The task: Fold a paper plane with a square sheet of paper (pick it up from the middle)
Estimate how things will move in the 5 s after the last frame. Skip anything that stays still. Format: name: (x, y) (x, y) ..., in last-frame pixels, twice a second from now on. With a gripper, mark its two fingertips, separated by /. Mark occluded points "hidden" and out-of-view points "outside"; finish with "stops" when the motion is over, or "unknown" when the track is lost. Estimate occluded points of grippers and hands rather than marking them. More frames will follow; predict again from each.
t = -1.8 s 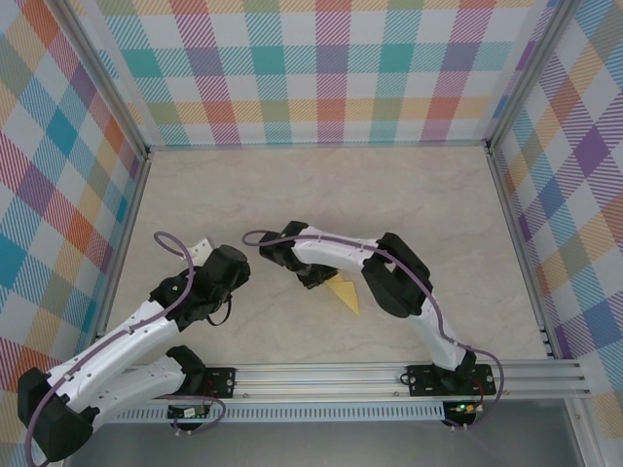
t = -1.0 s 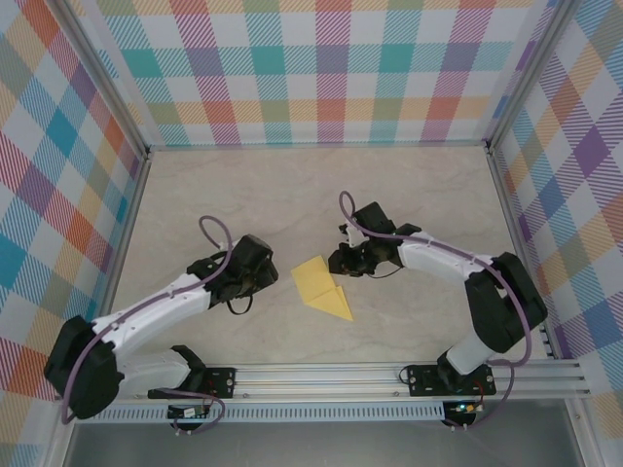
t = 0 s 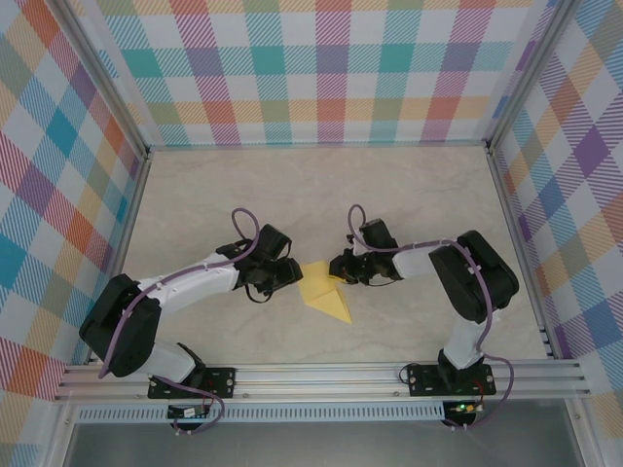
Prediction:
robot's left gripper: (280, 284)/(296, 276) (288, 282)/(303, 274) (283, 281)/(297, 271) (291, 280)/(305, 270) (296, 277)/(309, 268) (294, 275)/(307, 266) (296, 279)/(310, 270) (299, 280)/(313, 272) (303, 274)/(318, 267) (305, 271)/(320, 265) (312, 275)/(323, 268)
robot's right gripper: (328, 273)/(331, 275) (338, 269)/(342, 271) (322, 278)/(325, 279) (331, 283)/(334, 284) (334, 280)/(341, 284) (329, 292)/(336, 292) (335, 299)/(341, 300) (340, 304)/(345, 306) stops

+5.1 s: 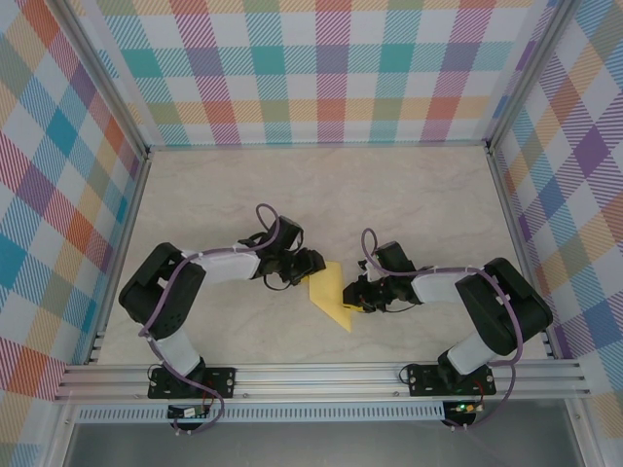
robot's left gripper: (312, 275)/(323, 268) (316, 279)/(325, 272) (306, 283)/(318, 276) (307, 287)/(318, 279) (309, 288)/(320, 281) (311, 291)/(321, 283) (310, 292)/(320, 285) (312, 292)/(320, 286) (316, 289)/(324, 282) (317, 286)/(318, 285) (311, 280)/(311, 280)
robot's right gripper: (341, 303)/(345, 305) (340, 303)/(345, 305) (340, 303)/(345, 305) (341, 303)/(345, 305) (341, 303)/(345, 305) (341, 303)/(345, 305) (341, 302)/(345, 305) (341, 302)/(345, 305) (341, 302)/(345, 304) (341, 300)/(346, 303) (338, 291)/(350, 290)

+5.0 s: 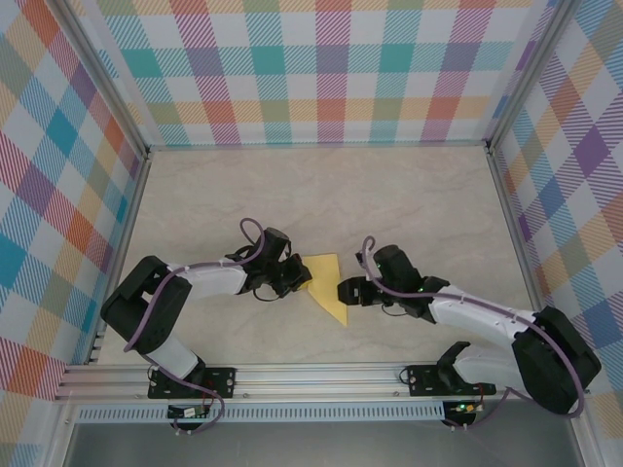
robot's left gripper: (311, 280)/(311, 280) (311, 279)/(311, 279) (312, 275)/(312, 275) (309, 279)/(312, 275) (292, 281)/(308, 266) (302, 276)/(314, 264) (305, 275)/(305, 275) (306, 274)/(306, 274) (305, 275)/(306, 274) (280, 272)/(294, 260) (270, 277)/(285, 265)
robot's right gripper: (337, 292)/(350, 291) (321, 318)/(333, 304) (324, 304)/(331, 297) (329, 299)/(329, 299) (331, 297)/(331, 297) (328, 299)/(328, 299) (326, 301)/(329, 298) (328, 303)/(331, 299) (329, 301)/(330, 300) stops

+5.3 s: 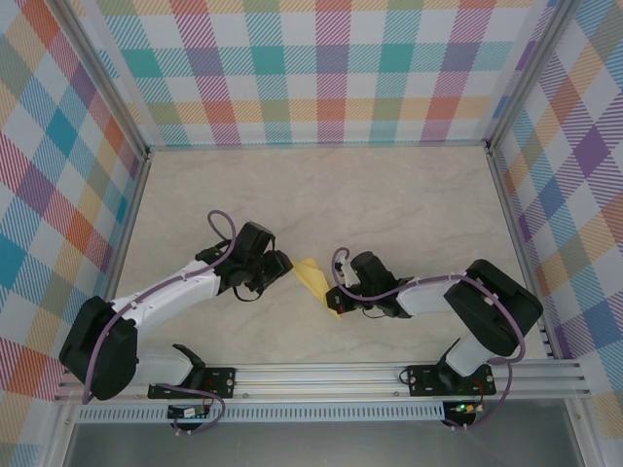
robot's left gripper: (273, 278)/(287, 268) (291, 277)/(303, 268) (316, 280)/(326, 273) (319, 281)/(329, 273) (314, 284)/(325, 277) (307, 267)/(321, 259) (305, 272)/(319, 264) (313, 275)/(327, 267) (314, 277)/(328, 270) (311, 263)/(325, 256) (317, 278)/(332, 271)

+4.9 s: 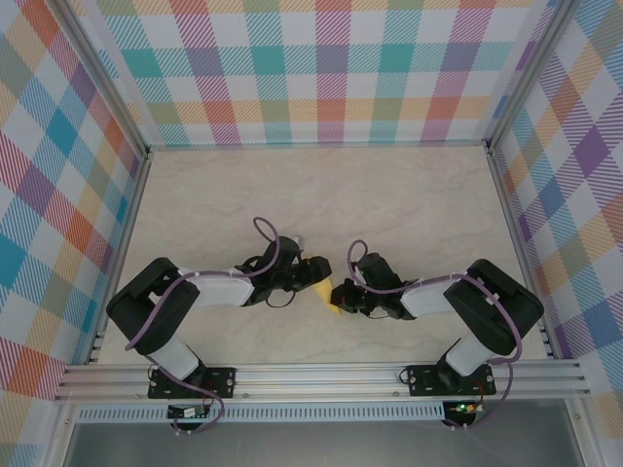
robot's right gripper: (330, 301)/(330, 301) (329, 300)/(331, 301) (330, 301)/(333, 302) (330, 308)/(330, 308) (330, 311)/(331, 311) (325, 314)/(328, 314) (327, 316)/(329, 317) (327, 319)/(330, 319) (331, 323)/(333, 323) (328, 310)/(332, 310) (318, 308)/(318, 308)

